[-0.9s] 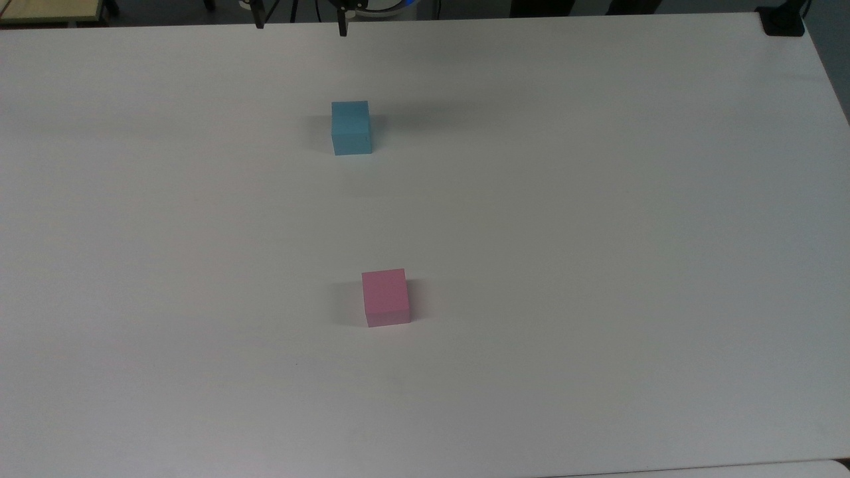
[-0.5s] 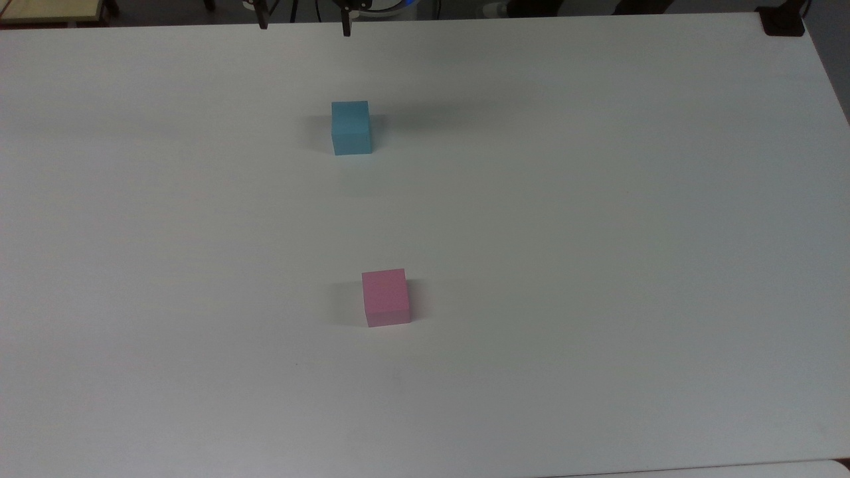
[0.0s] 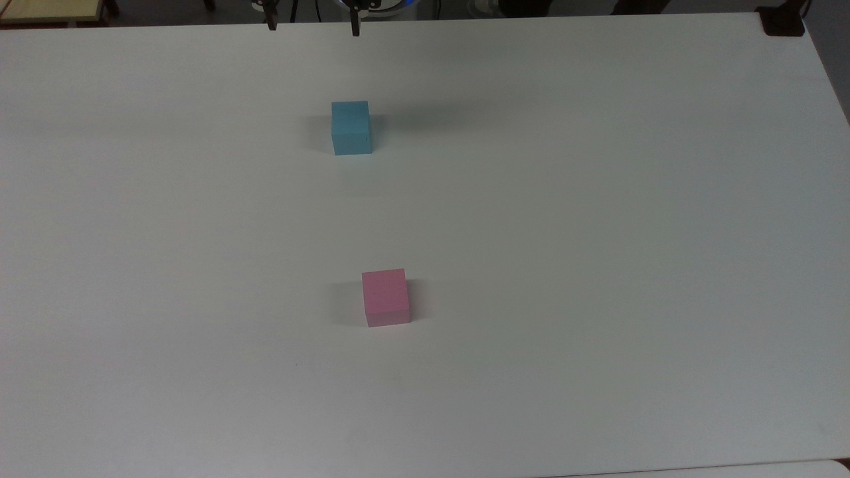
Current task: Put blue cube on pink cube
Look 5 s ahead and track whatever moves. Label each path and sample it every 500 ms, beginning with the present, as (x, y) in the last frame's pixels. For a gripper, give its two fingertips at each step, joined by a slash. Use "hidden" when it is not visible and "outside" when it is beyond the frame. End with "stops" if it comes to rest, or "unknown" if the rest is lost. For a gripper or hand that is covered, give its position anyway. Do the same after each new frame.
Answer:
gripper: (276, 25)/(351, 31) (276, 25)/(351, 31) (278, 34)/(352, 40) (290, 51)/(358, 54) (300, 67)/(361, 70) (303, 98)/(359, 99) (310, 117)/(364, 117) (308, 117)/(362, 117) (304, 109)/(359, 110) (319, 117)/(372, 116) (327, 125)/(372, 123)

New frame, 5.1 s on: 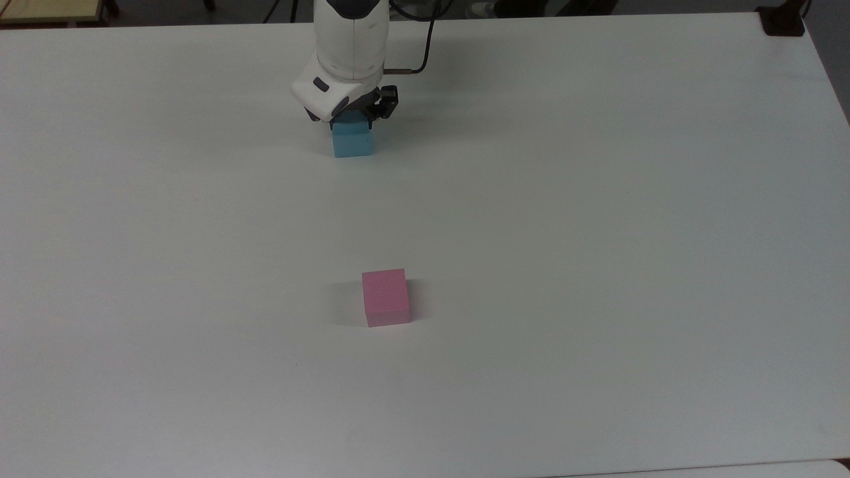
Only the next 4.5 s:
blue cube: (352, 130) (345, 77) (357, 55) (362, 162) (374, 221) (387, 252) (391, 272) (388, 280) stops
gripper: (333, 126)/(367, 125) (324, 80)/(361, 81) (336, 50)/(377, 49) (340, 155)/(383, 153) (353, 218)/(395, 215) (361, 250)/(401, 247) (372, 268)/(411, 264) (348, 265)/(413, 262) (348, 236)/(418, 237) (336, 79)/(407, 84)

